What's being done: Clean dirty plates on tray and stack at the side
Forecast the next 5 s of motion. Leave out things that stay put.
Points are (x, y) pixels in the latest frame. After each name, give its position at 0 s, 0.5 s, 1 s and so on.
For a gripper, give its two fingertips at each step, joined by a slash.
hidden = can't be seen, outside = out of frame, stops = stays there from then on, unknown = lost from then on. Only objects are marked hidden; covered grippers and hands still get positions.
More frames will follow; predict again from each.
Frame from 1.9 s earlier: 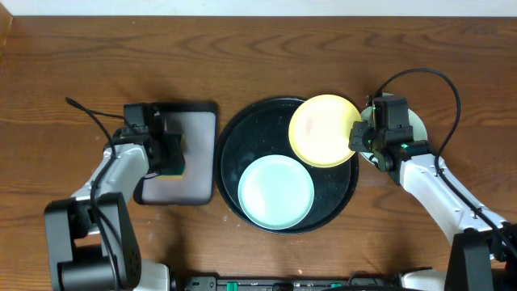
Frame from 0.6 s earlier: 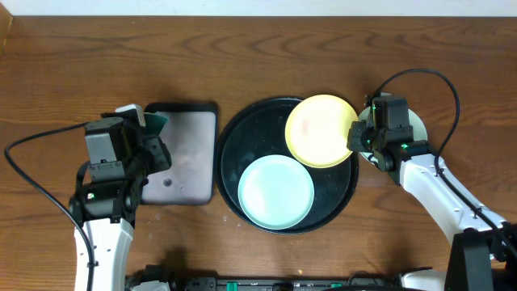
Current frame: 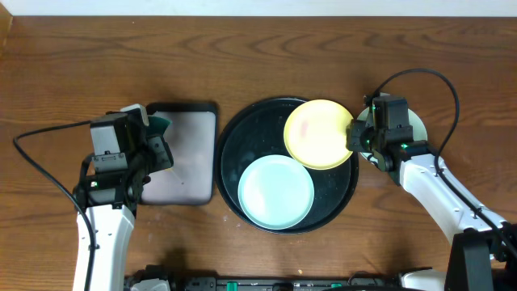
yellow plate: (319, 134) (319, 134) (319, 134) (319, 134) (318, 134) (317, 133) (316, 132) (315, 131) (312, 130) stops
green and yellow sponge: (158, 143) (159, 144) (160, 144) (161, 143) (160, 141) (160, 139) (158, 130) (155, 98) (184, 91) (234, 100) (274, 107)
robot's left gripper: (156, 144)/(160, 143) (157, 145)/(161, 144) (159, 146)/(163, 145) (159, 144)/(163, 143) (159, 144)/(163, 143) (159, 144)/(162, 143) (157, 135)/(161, 134) (152, 114)/(156, 113) (199, 86)/(203, 86) (263, 105)/(267, 106) (269, 107)/(273, 107)
robot's right gripper: (347, 129)/(363, 131) (342, 129)/(365, 131) (349, 130)/(365, 132) (354, 133)/(359, 133) (355, 133)/(356, 133) (354, 133)/(355, 133) (350, 129)/(350, 129) (349, 129)/(349, 129) (344, 129)/(344, 129) (339, 130)/(339, 130) (342, 133)/(342, 133)

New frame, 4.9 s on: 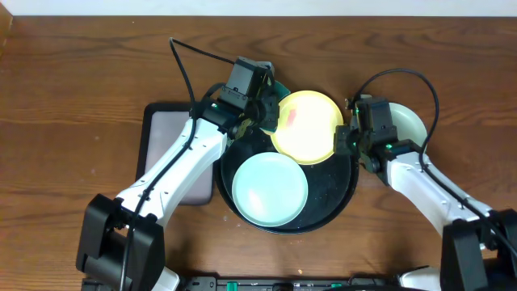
yellow plate: (307, 128) (320, 135) (325, 141) stops
green and yellow sponge: (274, 107) (274, 107) (294, 108) (309, 114) (313, 116) (313, 116) (313, 120) (313, 120) (312, 123) (310, 128) (315, 136)
robot's left gripper: (269, 107)/(273, 107) (269, 107)/(273, 107) (287, 103)/(291, 103) (307, 118)/(311, 119) (307, 116)/(311, 116) (309, 109)/(313, 110) (307, 117)/(311, 118) (307, 117)/(311, 118) (307, 120)/(310, 121) (305, 126)/(309, 127) (312, 138)/(316, 138)
robot's right gripper: (341, 132)/(341, 132) (355, 134)/(355, 134) (362, 156)/(362, 156) (362, 161)/(362, 161) (354, 154)/(369, 153) (353, 153)/(358, 153) (353, 151)/(358, 151) (355, 150)/(358, 150) stops

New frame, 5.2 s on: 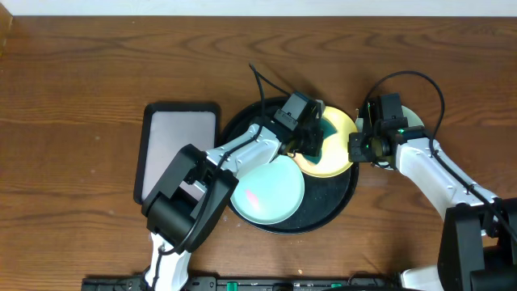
green and yellow sponge: (319, 140) (320, 124) (315, 121) (312, 128) (312, 129) (313, 130) (313, 131) (317, 133) (314, 129) (313, 138) (326, 140)
robot's left gripper: (319, 142)/(322, 143) (327, 110)/(331, 111) (312, 118)/(315, 119) (301, 122)/(315, 126) (301, 116)/(317, 119) (303, 122)/(312, 125) (310, 127)/(312, 128) (330, 133)/(332, 134) (312, 125)/(314, 126) (310, 137)/(312, 137) (334, 140)/(336, 140)

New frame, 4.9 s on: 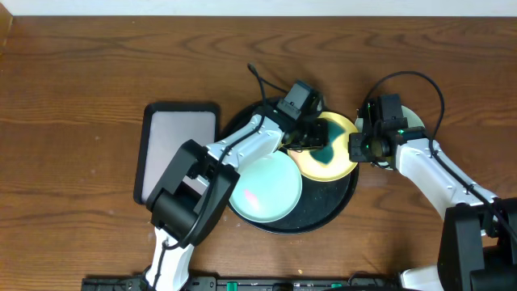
green and yellow sponge: (326, 142) (322, 133) (313, 137) (319, 142) (290, 144) (229, 142) (179, 145) (180, 155) stops
robot's left gripper: (328, 141)/(329, 141) (321, 130)/(323, 130) (308, 135)/(309, 135) (319, 142)/(320, 142) (329, 126)/(331, 126) (233, 128)/(234, 127) (178, 138)/(180, 137) (170, 150)/(183, 147) (150, 130)/(179, 123) (131, 122)/(167, 113) (131, 122)/(167, 113)

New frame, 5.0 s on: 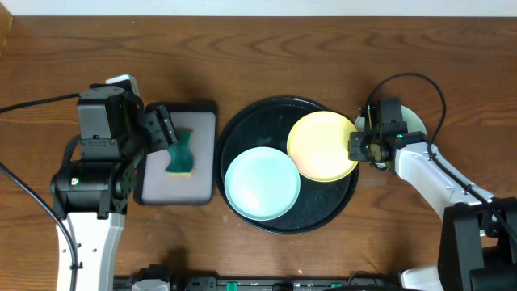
yellow plate: (323, 146) (310, 139) (296, 132) (273, 124) (212, 111) (187, 107) (179, 93) (181, 79) (185, 78) (191, 89) (212, 105)
robot's right gripper: (359, 145)/(359, 145) (372, 131)/(372, 131) (351, 129)/(351, 129) (308, 123)/(308, 123) (251, 104)/(251, 104) (221, 98)/(221, 98) (206, 84)/(206, 84) (210, 74)/(210, 74) (214, 74)/(214, 74) (216, 81)/(216, 81) (242, 99)/(242, 99)

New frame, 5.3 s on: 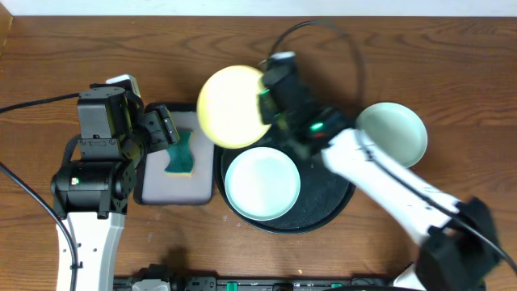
yellow plate: (236, 106) (327, 117) (400, 133) (393, 138) stops
light blue plate: (263, 184) (263, 184) (263, 184) (263, 184) (263, 184) (263, 184) (263, 184) (263, 184) (263, 184) (265, 184) (281, 170)
robot's right gripper: (271, 92)/(271, 92) (388, 110)/(388, 110) (442, 143)/(442, 143) (431, 146)/(435, 148) (399, 146)/(414, 153) (312, 163)/(329, 161) (283, 186)/(301, 177) (292, 178)/(300, 175) (291, 173)/(298, 170) (295, 172)/(295, 172) (325, 150)/(325, 150)

